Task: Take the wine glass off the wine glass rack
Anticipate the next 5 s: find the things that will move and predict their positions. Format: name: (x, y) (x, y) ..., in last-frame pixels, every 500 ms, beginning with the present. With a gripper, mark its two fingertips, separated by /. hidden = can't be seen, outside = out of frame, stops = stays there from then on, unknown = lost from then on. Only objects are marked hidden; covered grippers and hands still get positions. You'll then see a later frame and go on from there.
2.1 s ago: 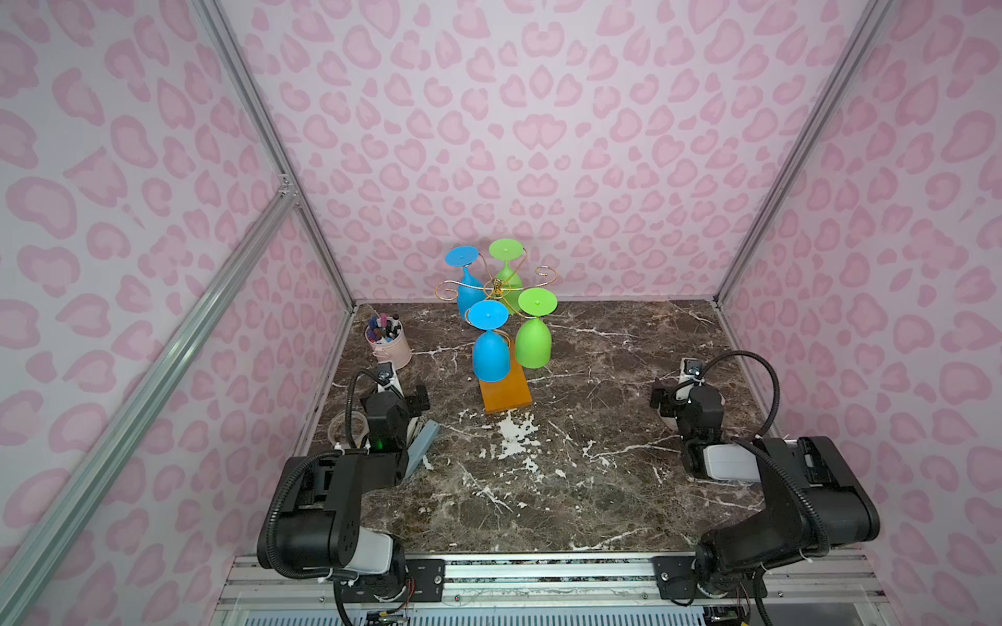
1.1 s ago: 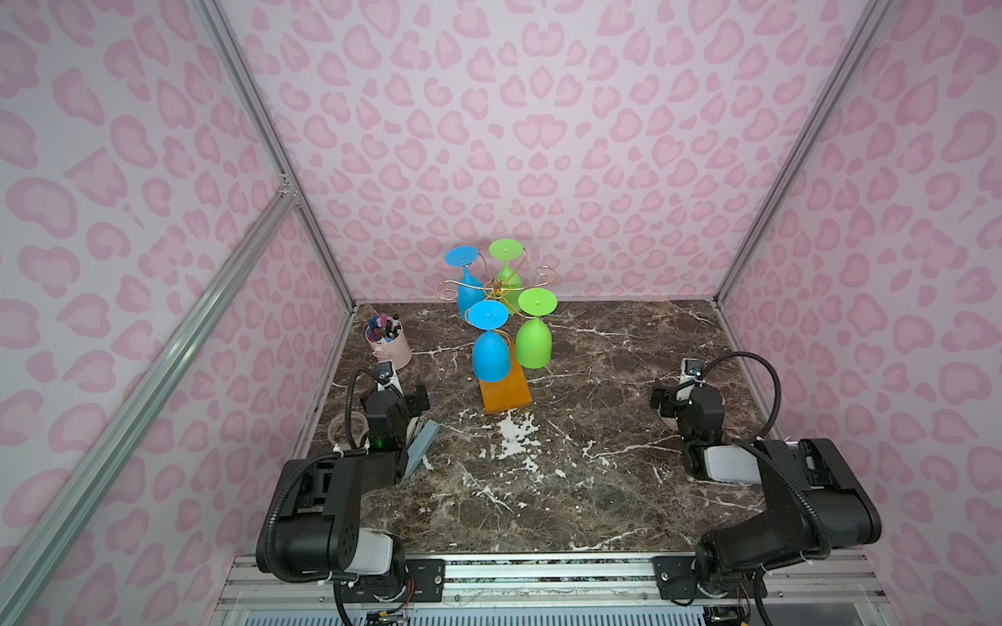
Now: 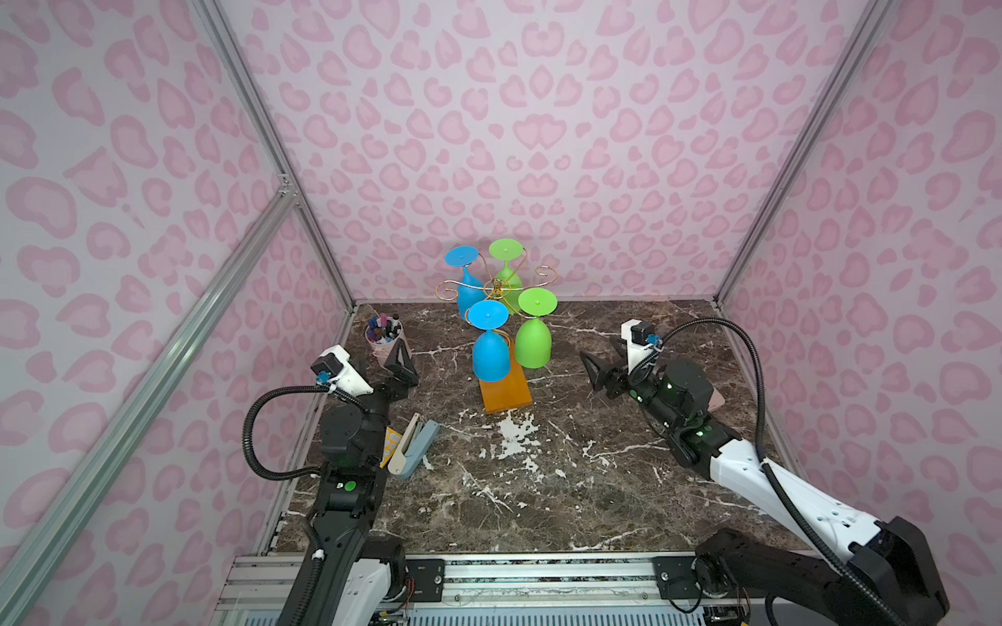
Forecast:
left gripper: (376, 347)/(402, 340) (380, 342)/(406, 334) (385, 339)/(410, 331) (392, 342)/(417, 335) (397, 342)/(422, 336) (402, 335)/(429, 332) (399, 322)/(427, 318) stops
right gripper: (581, 354)/(611, 343) (577, 322)/(598, 313) (572, 297)/(584, 291) (559, 300)/(567, 293) (550, 298)/(556, 292) (548, 297)/(551, 293) (545, 302)/(546, 297) (545, 300)/(546, 297) (544, 304)/(546, 301) (542, 307)/(544, 304) (537, 310)/(539, 307)

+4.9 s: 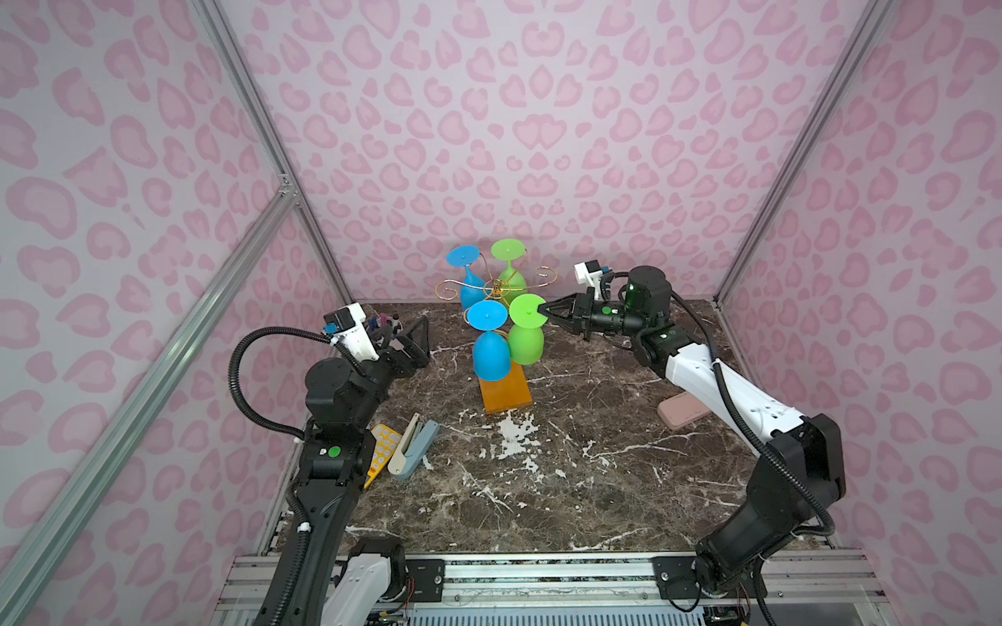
green wine glass: (528, 329) (529, 329) (529, 328) (528, 324) (527, 317) (530, 308) (540, 304) (557, 315) (572, 318) (576, 329) (567, 355)
left gripper: (399, 322)/(427, 318) (399, 322)/(427, 318) (399, 322)/(427, 318) (399, 322)/(426, 318) (399, 322)/(426, 318) (399, 323)/(425, 318) (398, 324)/(424, 319) (398, 326)/(423, 321) (425, 320)/(443, 324) (458, 333)/(469, 340) (506, 370)/(510, 376)
right gripper: (537, 310)/(539, 307) (539, 309)/(541, 306) (539, 307)/(541, 304) (537, 304)/(539, 300) (537, 297)/(539, 293) (541, 288)/(542, 285) (550, 284)/(552, 280) (570, 296)/(571, 293) (582, 303)/(583, 300) (584, 319)/(585, 316) (576, 351)/(576, 346)

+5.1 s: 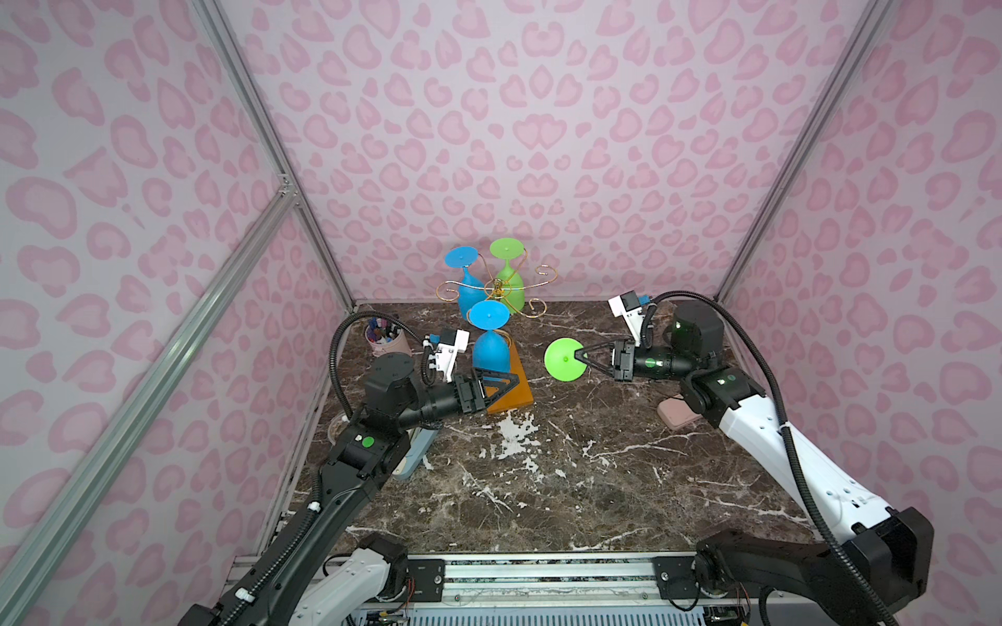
green wine glass: (565, 360) (555, 377) (544, 386) (536, 383) (533, 383) (532, 382) (529, 382) (538, 381) (550, 379) (556, 379) (569, 399)
left gripper: (515, 377)/(518, 383) (528, 383)/(531, 389) (535, 384)/(538, 390) (533, 381)/(536, 387) (531, 381)/(534, 387) (529, 382)/(531, 387) (531, 383)/(532, 388) (539, 389)/(541, 394) (549, 400)/(551, 405) (551, 415)/(551, 420) (555, 436)/(555, 441)
right gripper: (575, 357)/(575, 352) (563, 374)/(563, 369) (552, 382)/(552, 377) (544, 379)/(544, 374) (541, 378)/(542, 373) (540, 377)/(542, 372) (546, 376)/(548, 368) (574, 362)/(578, 354) (597, 345)/(603, 337) (595, 339)/(598, 331) (602, 336)/(605, 330)

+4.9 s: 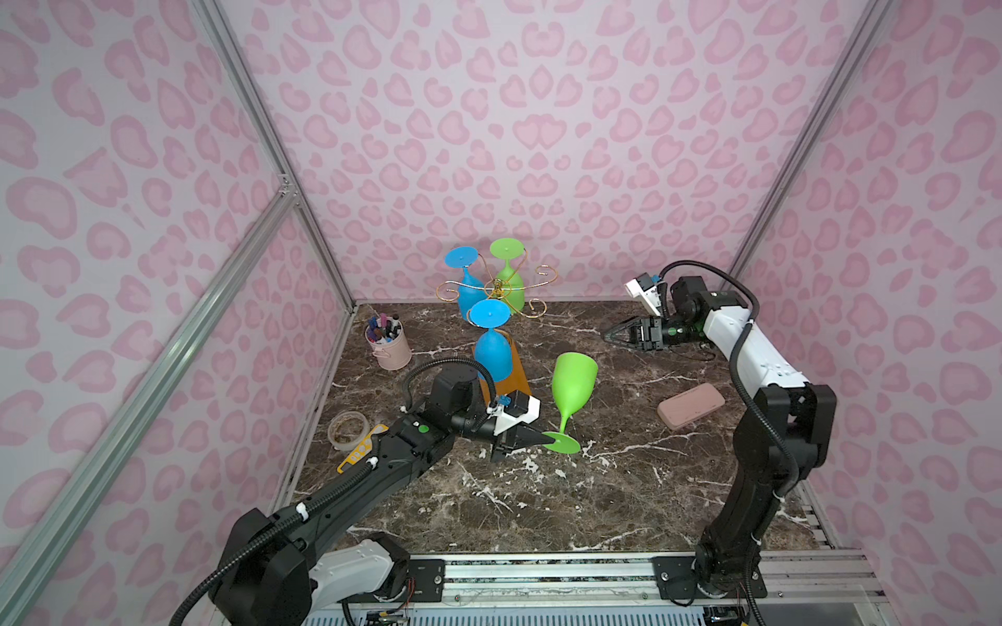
green wine glass: (570, 399) (567, 397) (564, 395) (564, 392) (564, 388) (566, 384) (567, 377) (566, 376) (566, 377) (562, 377) (573, 370)
left gripper: (556, 437)/(556, 441) (551, 433)/(551, 438) (546, 430)/(546, 434) (545, 429)/(545, 434) (541, 423)/(541, 428) (540, 416)/(540, 421) (541, 406)/(541, 411) (542, 405)/(540, 410) (539, 408)/(538, 413) (537, 390)/(532, 418) (543, 375)/(526, 421)
right gripper: (603, 336)/(606, 330) (599, 334)/(603, 328) (596, 331)/(600, 326) (597, 323)/(601, 317) (591, 327)/(595, 320) (594, 334)/(598, 328) (594, 345)/(596, 336) (592, 352)/(595, 342) (591, 350)/(592, 344) (587, 355)/(588, 351) (595, 352)/(597, 348)

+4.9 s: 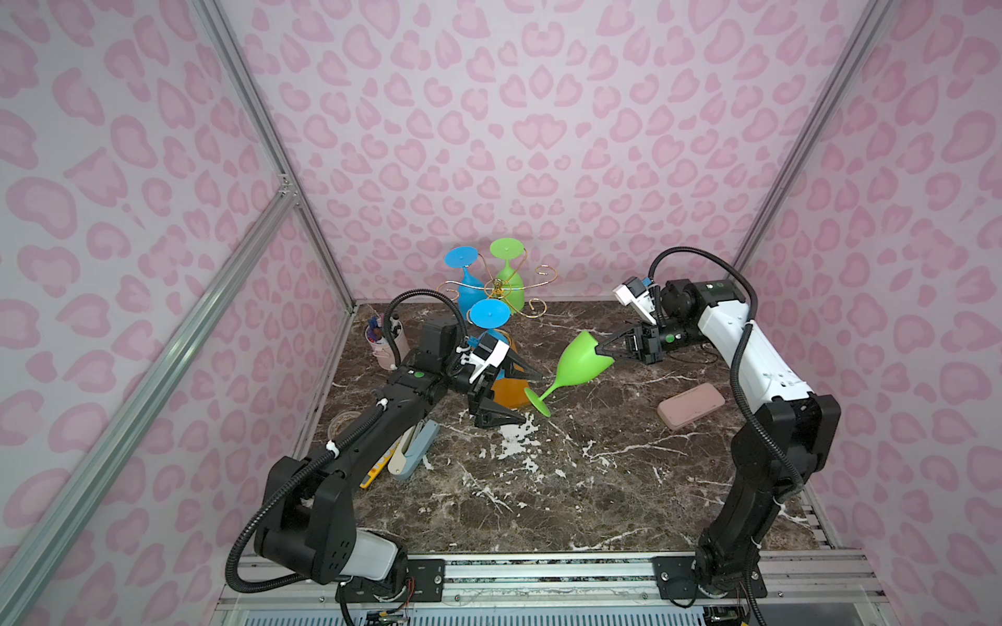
green wine glass: (571, 369) (583, 374) (589, 366) (603, 358) (604, 344) stops
left gripper: (543, 376)/(526, 421) (542, 371)/(523, 423) (523, 351)/(524, 412) (485, 358)/(504, 352) (437, 352)/(456, 343) (426, 355)/(446, 346) (423, 354)/(445, 343) (420, 349)/(440, 339) (420, 343)/(442, 335) (426, 326)/(444, 321) (431, 317)/(440, 316)
right gripper: (595, 352)/(596, 347) (596, 354)/(598, 350) (587, 351)/(590, 346) (592, 351)/(596, 347) (592, 341)/(596, 340) (591, 343)/(597, 341) (591, 340)/(601, 338) (600, 325)/(611, 322) (598, 318)/(609, 312) (555, 322)/(569, 316) (541, 322)/(553, 316)

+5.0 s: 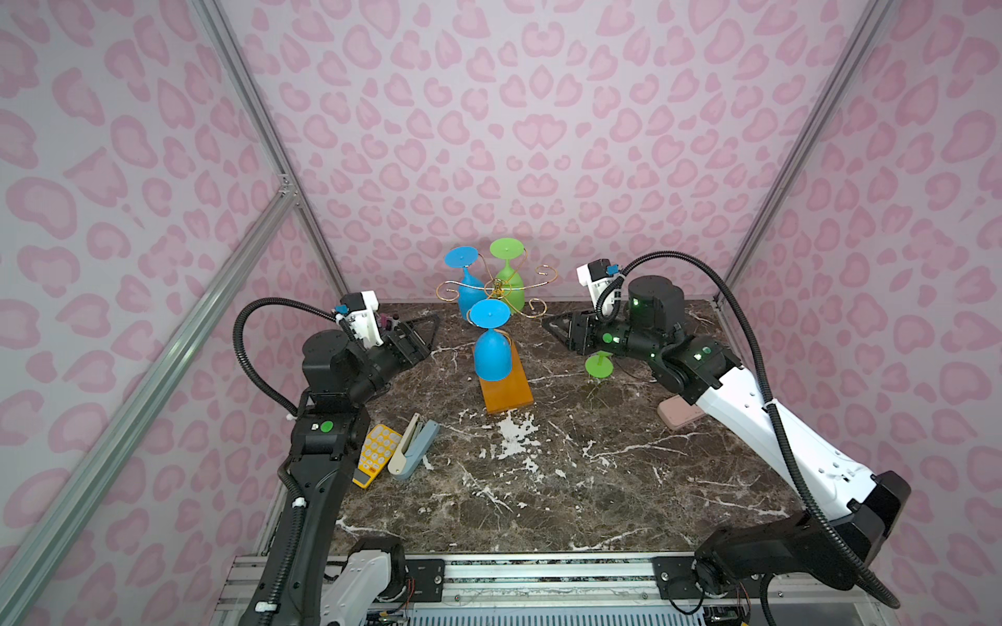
left gripper: (431, 318)/(440, 316) (437, 315)/(446, 313) (441, 296)/(448, 299) (445, 290)/(449, 294) (449, 283)/(451, 290) stops
right gripper: (542, 322)/(554, 316) (528, 322)/(540, 316) (517, 322)/(529, 315) (516, 322)/(528, 315) (515, 322)/(528, 315) (514, 322)/(526, 314) (507, 321)/(517, 313) (506, 316)/(513, 308) (501, 315)/(506, 308) (498, 316)/(501, 310) (496, 316)/(498, 311)

